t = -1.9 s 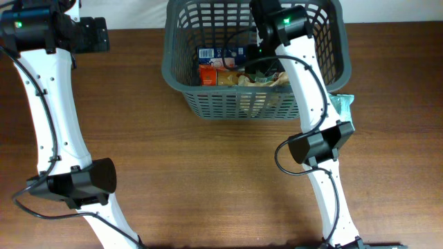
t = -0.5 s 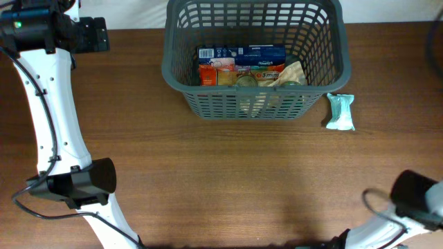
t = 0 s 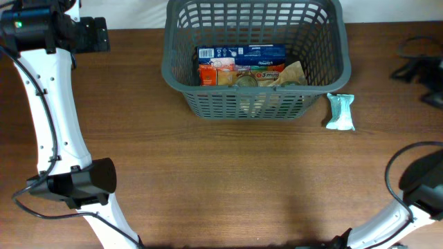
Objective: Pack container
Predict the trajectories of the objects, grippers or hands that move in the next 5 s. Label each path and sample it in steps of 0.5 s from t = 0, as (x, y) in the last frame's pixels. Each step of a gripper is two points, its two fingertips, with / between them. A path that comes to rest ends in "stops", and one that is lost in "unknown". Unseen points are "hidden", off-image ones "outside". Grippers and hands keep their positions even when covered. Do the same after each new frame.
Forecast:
teal wipes packet: (341, 112) (341, 112) (341, 112) (341, 112) (348, 106) (362, 75) (291, 51) (240, 65) (224, 100) (222, 105) (222, 105)
robot's right gripper: (396, 76)/(421, 96) (340, 103)/(368, 111) (334, 118)/(360, 126) (336, 106)/(361, 114) (335, 111)/(346, 115) (392, 62)/(396, 63) (314, 31)/(316, 31) (241, 67)/(243, 66) (227, 92)/(238, 81) (263, 48)/(283, 38) (410, 32)/outside

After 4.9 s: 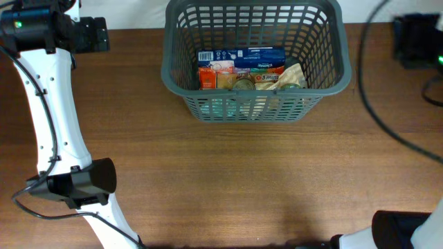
robot's left gripper: (57, 41)/(101, 38) (57, 41)/(101, 38) (57, 41)/(101, 38) (57, 41)/(101, 38) (57, 41)/(101, 38) (57, 41)/(101, 38) (57, 41)/(101, 38) (57, 41)/(101, 38) (78, 46)/(122, 46) (95, 81)/(142, 82) (90, 133)/(137, 131)
robot's right gripper: (396, 21)/(439, 19) (434, 39)/outside (435, 40)/outside (424, 128)/outside (329, 164)/(369, 164) (316, 175)/(351, 174) (312, 180)/(346, 179) stops

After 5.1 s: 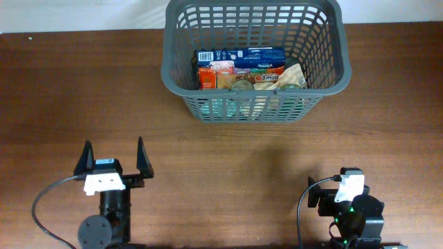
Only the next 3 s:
robot's left gripper: (93, 139)/(139, 136) (99, 151)/(140, 146) (108, 156)/(146, 152) stops

